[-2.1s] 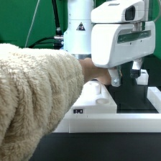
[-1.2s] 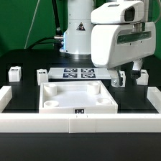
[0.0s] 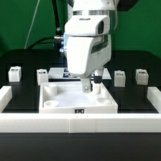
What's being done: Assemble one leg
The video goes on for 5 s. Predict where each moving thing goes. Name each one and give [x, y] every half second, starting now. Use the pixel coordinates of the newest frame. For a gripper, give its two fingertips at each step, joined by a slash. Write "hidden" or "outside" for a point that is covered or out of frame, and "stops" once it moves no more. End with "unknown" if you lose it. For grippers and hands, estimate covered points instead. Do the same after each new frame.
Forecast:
white square tabletop: [77, 98] [77, 98] [77, 98] [77, 98] [77, 98] [77, 98] [78, 98] [85, 99] [92, 100] [102, 100] [121, 100]
gripper: [89, 91]/[97, 83] [89, 87]/[93, 79] [88, 85]/[88, 74] [84, 85]/[82, 75] [79, 88]/[77, 77] [77, 92]/[75, 81] [76, 94]/[75, 84] [75, 90]/[75, 88] [75, 90]/[75, 88] [102, 91]/[102, 90] [117, 91]/[117, 89]

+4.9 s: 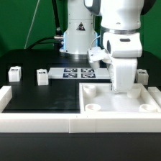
gripper: [115, 91]/[115, 89] [118, 91]/[117, 90] [119, 95]/[116, 86] [120, 97]/[115, 85] [123, 85]/[119, 74] [124, 78]/[122, 68] [115, 76]/[128, 69] [123, 71]/[145, 68] [130, 68]/[153, 68] [129, 65]/[152, 65] [134, 64]/[156, 64]

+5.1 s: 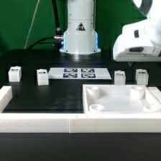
white table leg: [142, 77] [142, 77] [142, 77] [142, 77] [142, 73] [142, 52] [142, 57] [137, 55] [137, 53] [142, 59] [146, 64]
gripper: [134, 66]/[156, 65] [130, 74]/[151, 74] [130, 75]/[151, 76] [136, 76]/[145, 76] [135, 73]/[145, 73] [136, 50]/[146, 51] [135, 57]/[145, 57] [129, 52]/[140, 51] [129, 51]/[140, 49] [134, 57]/[147, 55] [137, 61]/[150, 59]

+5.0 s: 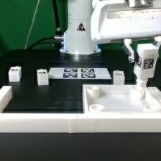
white table leg: [146, 64] [149, 73] [152, 82] [155, 89] stops
gripper: [137, 61]/[150, 59] [143, 74]/[157, 72] [149, 83]/outside [149, 88]/outside [146, 89]/outside [139, 90]/outside [142, 80]/outside [140, 80]/outside [142, 85]/outside [148, 84]/outside [149, 83]/outside

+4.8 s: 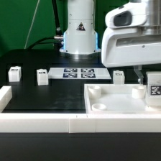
gripper: [147, 84]/outside [153, 83]/outside [156, 83]/outside [147, 82]/outside [142, 87]/outside [142, 89]/outside [150, 87]/outside [148, 87]/outside [150, 86]/outside [153, 85]/outside [146, 84]/outside

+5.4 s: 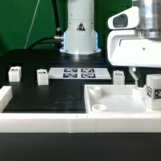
gripper: [144, 87]/outside [142, 89]/outside [144, 90]/outside [148, 90]/outside [146, 88]/[158, 91] [147, 87]/[155, 91] [144, 85]/[160, 94] [141, 86]/outside [144, 87]/outside [141, 91]/outside [149, 90]/outside

